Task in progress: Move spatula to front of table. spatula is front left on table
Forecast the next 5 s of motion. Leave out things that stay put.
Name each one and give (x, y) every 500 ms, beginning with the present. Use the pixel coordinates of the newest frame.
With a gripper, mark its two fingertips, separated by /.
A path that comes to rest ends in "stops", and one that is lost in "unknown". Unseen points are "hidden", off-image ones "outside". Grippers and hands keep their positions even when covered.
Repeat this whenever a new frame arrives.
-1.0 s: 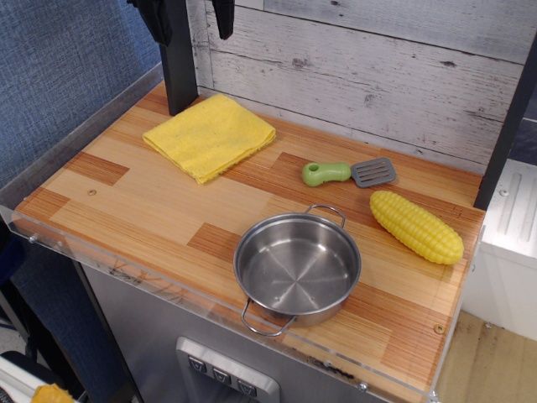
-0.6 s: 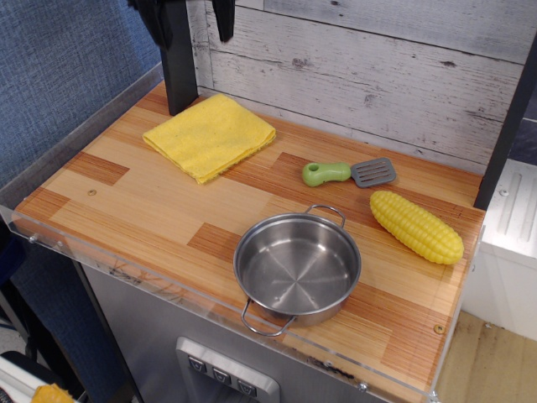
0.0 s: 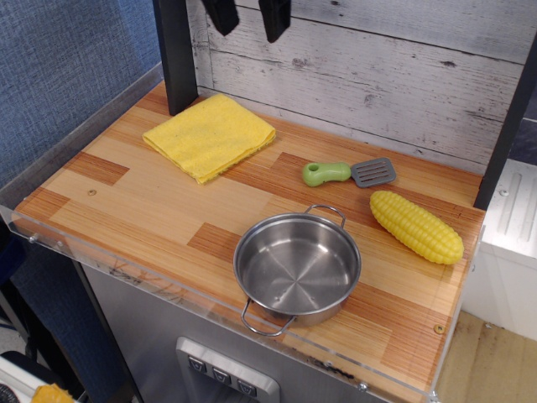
green-handled gray spatula: (349, 173) (349, 173) (349, 173) (349, 173) (349, 173) (350, 173) (356, 170) (316, 131) (243, 104) (170, 92) (124, 105)
black robot gripper: (227, 34)/(274, 41) (262, 53)/(294, 73) (286, 92)/(307, 120) (309, 131)/(320, 167) (321, 158)/(326, 197) (323, 171)/(327, 188) (328, 170)/(332, 186) (283, 141)/(295, 152) (211, 123)/(227, 131) (140, 113)/(161, 120) (94, 128)/(116, 135)

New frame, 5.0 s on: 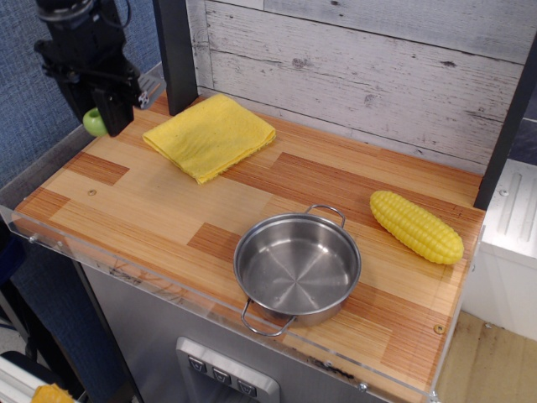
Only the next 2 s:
green-handled gray spatula: (124, 105) (108, 142) (107, 175) (112, 181) (112, 181)
black robot gripper: (94, 128)/(116, 135) (79, 165)/(101, 173) (77, 198)/(99, 206) (79, 204)/(107, 215) (71, 201)/(115, 217)

